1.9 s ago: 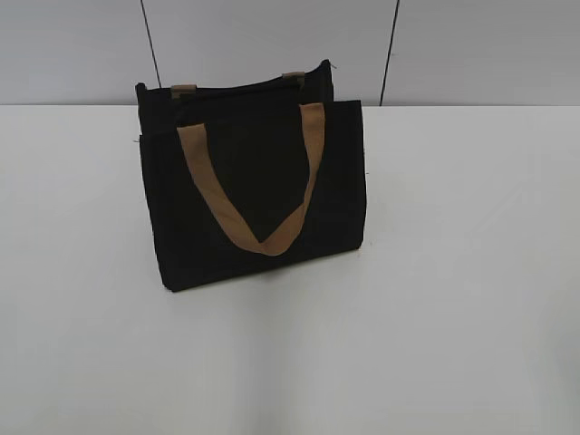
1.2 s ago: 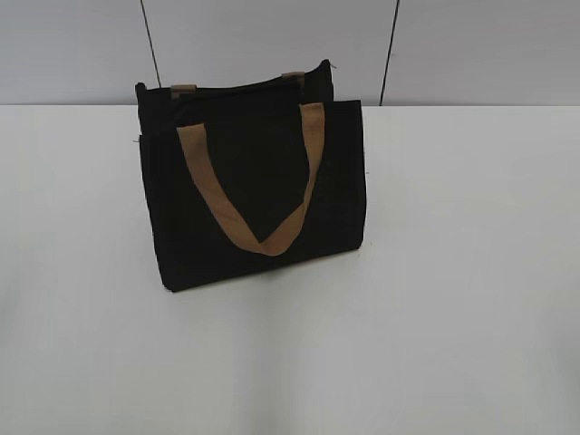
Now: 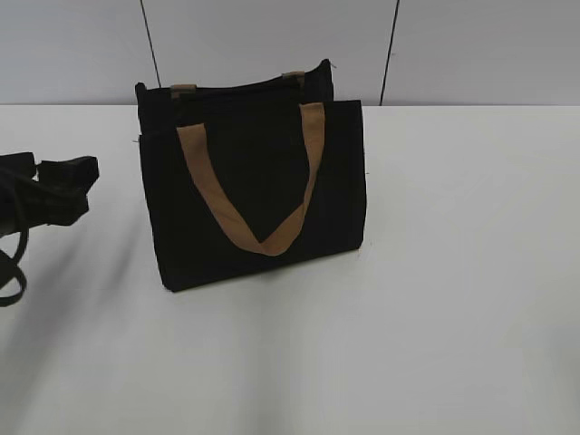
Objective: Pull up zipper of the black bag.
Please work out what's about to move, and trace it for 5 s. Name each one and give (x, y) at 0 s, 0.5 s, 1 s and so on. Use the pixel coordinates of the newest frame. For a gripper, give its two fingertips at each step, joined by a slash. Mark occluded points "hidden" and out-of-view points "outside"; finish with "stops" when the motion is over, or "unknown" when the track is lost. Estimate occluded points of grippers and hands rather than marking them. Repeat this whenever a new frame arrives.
robot's left gripper: (29, 162)/(85, 167) (93, 194)/(135, 204) (147, 202)/(174, 214) (165, 201)/(183, 210) (144, 169)/(146, 170) (83, 97)/(85, 97) (73, 68)/(76, 69) (77, 52)/(79, 53) (91, 56)/(93, 57) (91, 60)/(94, 61) (91, 63)/(94, 64)
robot's right gripper: outside outside outside outside outside outside outside outside (559, 240)/outside (350, 183)/(374, 146) (193, 120)/(218, 90)

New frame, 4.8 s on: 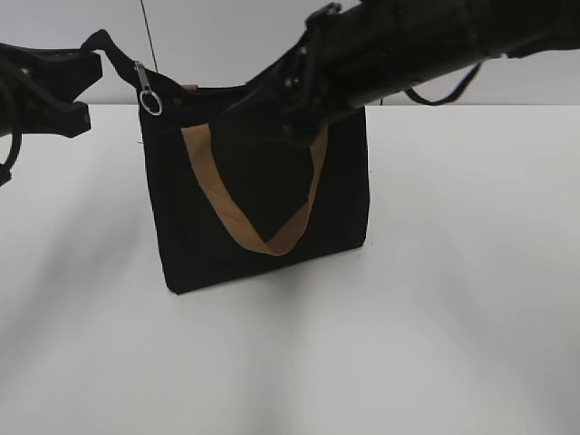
robot's left gripper: (91, 63)/(94, 64) (91, 63)/(94, 64) (90, 62)/(92, 63) (90, 62)/(92, 62) (81, 110)/(84, 111) (60, 137)/(62, 137) (44, 142)/(46, 143) (43, 148)/(63, 151) outside/(36, 215) outside outside
robot's right gripper: (227, 128)/(251, 96) (157, 111)/(177, 87) (148, 120)/(162, 104) (148, 105)/(149, 105) (186, 82)/(186, 82) (224, 74)/(224, 74) (296, 71)/(296, 71) (308, 69)/(319, 65) (344, 127)/(374, 121) (409, 215)/(444, 202) (548, 402)/(578, 352)

